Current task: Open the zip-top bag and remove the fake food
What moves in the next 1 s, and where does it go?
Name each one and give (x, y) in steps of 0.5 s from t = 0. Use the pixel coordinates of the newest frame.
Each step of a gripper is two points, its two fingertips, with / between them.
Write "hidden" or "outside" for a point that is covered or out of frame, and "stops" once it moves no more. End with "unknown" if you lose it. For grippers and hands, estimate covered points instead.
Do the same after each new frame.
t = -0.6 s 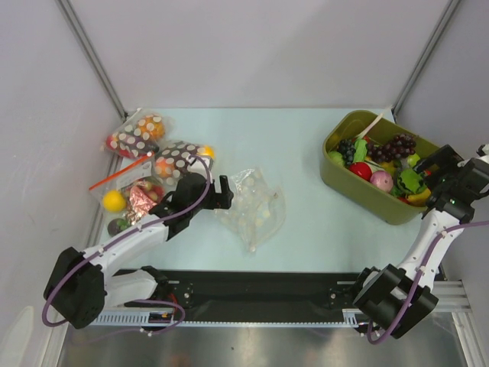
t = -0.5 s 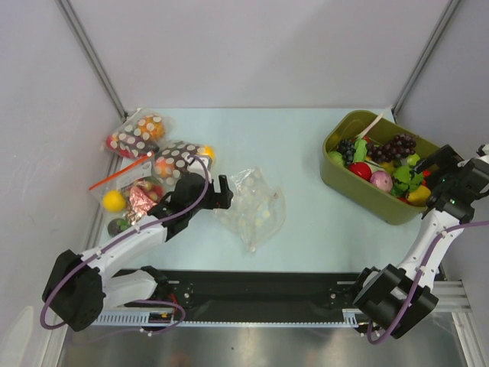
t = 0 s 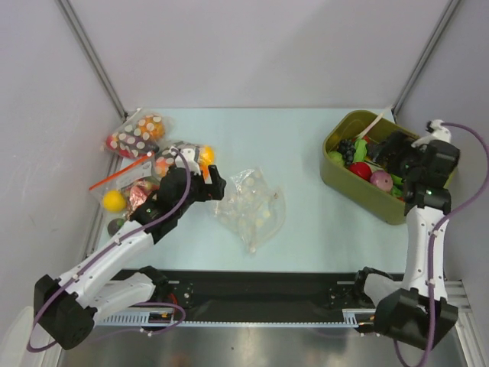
robot's left gripper: (198, 181)/(224, 181) (183, 164)/(212, 163) (175, 161)/(204, 160)
robot's right gripper: (373, 148)/(397, 159) (321, 156)/(346, 157) (320, 160)/(345, 159)

